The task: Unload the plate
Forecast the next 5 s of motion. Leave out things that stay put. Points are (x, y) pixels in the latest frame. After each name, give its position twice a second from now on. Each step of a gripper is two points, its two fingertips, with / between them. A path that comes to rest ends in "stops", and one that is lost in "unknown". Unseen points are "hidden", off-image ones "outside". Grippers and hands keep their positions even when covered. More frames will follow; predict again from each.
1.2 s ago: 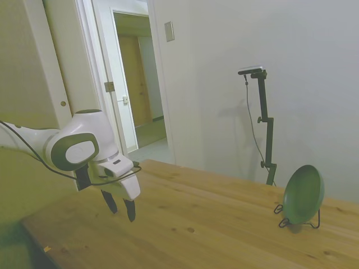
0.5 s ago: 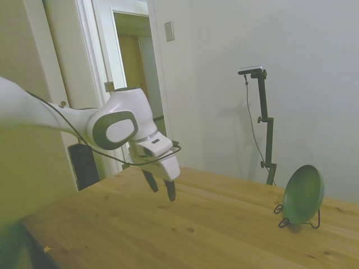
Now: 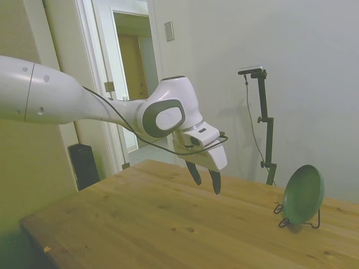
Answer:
green plate: (303, 194) (303, 194) (303, 194) (303, 194) (303, 194) (303, 194) (303, 194) (303, 194) (303, 194) (302, 193) (299, 189)
black wire plate stand: (300, 212) (300, 212) (300, 212) (300, 212) (300, 212) (300, 212) (300, 212) (300, 212) (300, 212) (298, 210) (293, 207)
gripper: (219, 195)/(202, 186) (239, 184)/(222, 176) (282, 172)/(263, 167) (336, 181)/(308, 177) (336, 199)/(307, 191) (330, 196)/(301, 189) (335, 185)/(305, 180) (336, 184)/(306, 180) (333, 184)/(311, 182) (324, 183)/(314, 182) (314, 182)/(313, 182)

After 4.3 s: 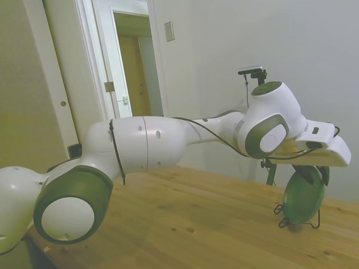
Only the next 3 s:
green plate: (303, 194) (300, 191) (297, 187) (273, 160) (225, 166) (215, 191) (205, 215)
black wire plate stand: (300, 212) (295, 208) (291, 205) stops
gripper: (328, 183)/(311, 182) (318, 183)/(314, 183) (316, 177)/(316, 177) (295, 152)/(295, 152) (246, 157)/(246, 157) (220, 187)/(220, 187) (221, 214)/(221, 214)

